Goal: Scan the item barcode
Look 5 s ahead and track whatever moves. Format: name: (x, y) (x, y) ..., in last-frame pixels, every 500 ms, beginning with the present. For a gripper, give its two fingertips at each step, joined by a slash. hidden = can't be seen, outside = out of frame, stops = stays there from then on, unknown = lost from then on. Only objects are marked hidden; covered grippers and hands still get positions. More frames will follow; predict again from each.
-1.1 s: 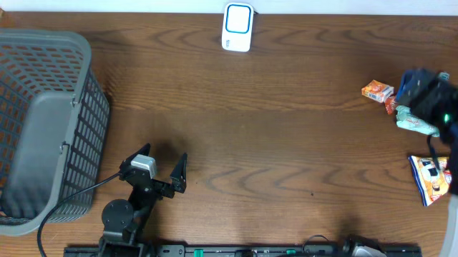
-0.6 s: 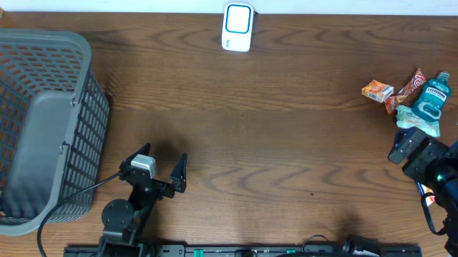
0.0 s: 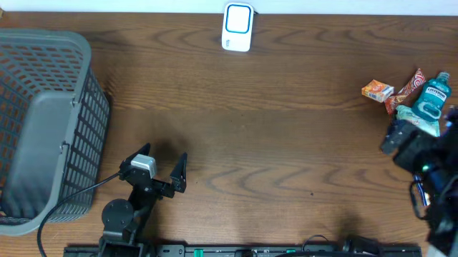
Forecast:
robot's left gripper: (150, 145)/(184, 154) (150, 145)/(184, 154) (150, 145)/(184, 154) (150, 145)/(184, 154) (150, 145)/(184, 154) (144, 145)/(179, 152) (107, 150)/(145, 143) stops
robot's right gripper: (394, 122)/(437, 144) (345, 135)/(383, 134) (337, 140)/(373, 138) (332, 144)/(366, 144) stops

